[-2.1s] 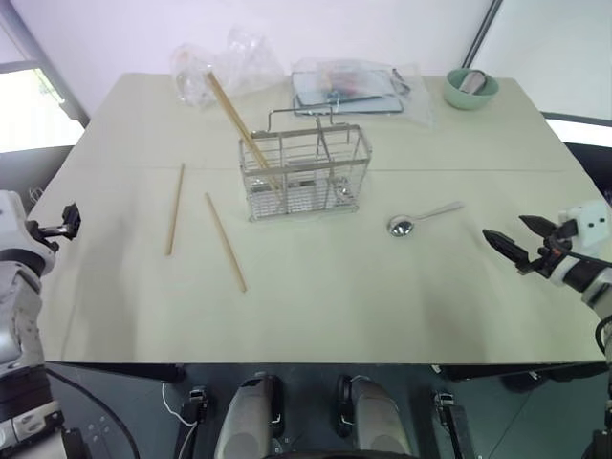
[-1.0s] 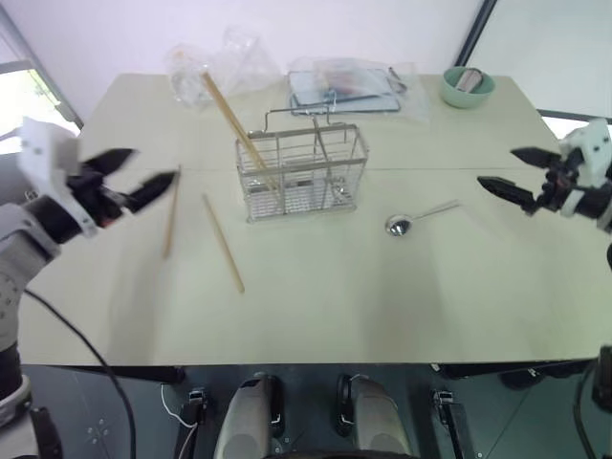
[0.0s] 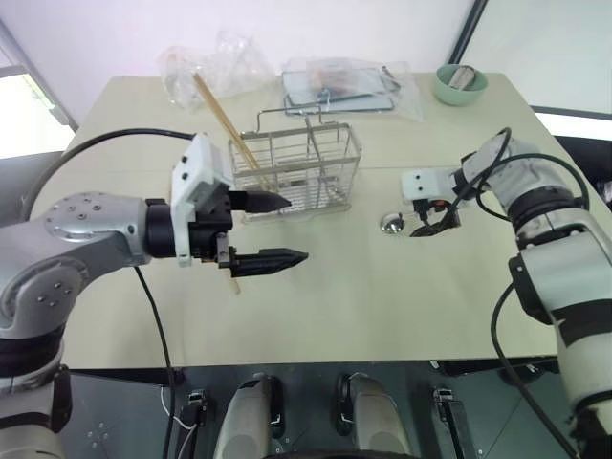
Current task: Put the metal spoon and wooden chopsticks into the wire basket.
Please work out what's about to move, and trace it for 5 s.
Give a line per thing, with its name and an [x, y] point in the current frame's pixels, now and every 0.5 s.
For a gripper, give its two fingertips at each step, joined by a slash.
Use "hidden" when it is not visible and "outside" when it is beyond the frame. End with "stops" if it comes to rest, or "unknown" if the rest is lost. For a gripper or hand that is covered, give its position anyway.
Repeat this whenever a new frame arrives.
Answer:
metal spoon: [423, 216] [417, 213] [402, 165] [380, 109] [345, 137] [326, 153] [329, 153] stops
wooden chopstick: hidden hidden [174, 209] [174, 209] [174, 209] [174, 209] [174, 209] [172, 196] [163, 129] [154, 62] [213, 19]
left gripper: [292, 204]/[309, 255] [290, 200]/[308, 252] [274, 168]/[295, 219] [253, 130]/[279, 177] [252, 126]/[279, 174] [225, 129]/[249, 168] [146, 146]/[159, 149] [156, 161]/[180, 164] [145, 94]/[162, 96] [134, 27]/[144, 27] outside
right gripper: [409, 236]/[406, 203] [400, 222]/[401, 212] [392, 163]/[395, 156] [382, 93]/[387, 86] [354, 114]/[362, 103] [356, 119]/[364, 104] [396, 125]/[395, 106] [400, 135]/[401, 117] [405, 142]/[408, 125] [410, 149]/[414, 133] [417, 163]/[423, 146]

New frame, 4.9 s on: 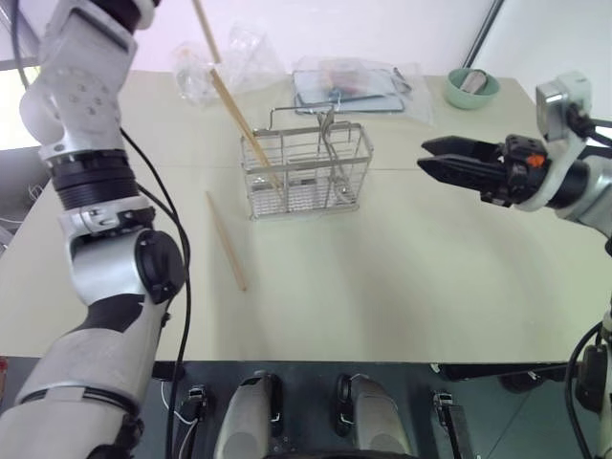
wooden chopstick: [198, 6] [258, 66] [259, 96] [254, 130] stops
wooden chopstick: [225, 242] [225, 242] [225, 242] [225, 242] [225, 242] [225, 242] [218, 243] [176, 34] [248, 73] [258, 94] [267, 120]
left gripper: outside [253, 15]/[261, 15] [242, 42]/[263, 42] [190, 24]/[238, 25] [158, 145]/[191, 148] [196, 208]/[222, 206] [208, 210]/[215, 210] outside [229, 0]/[237, 0] [246, 36]/[261, 38] [230, 75]/[271, 89]
right gripper: [416, 162]/[421, 144] [423, 166]/[430, 149] [427, 158]/[434, 143] [420, 157]/[426, 142] [410, 158]/[417, 143] [407, 169]/[414, 154] [409, 167]/[417, 151] [413, 161]/[420, 145] [416, 152]/[423, 137] [418, 157]/[426, 142] [421, 162]/[428, 146]

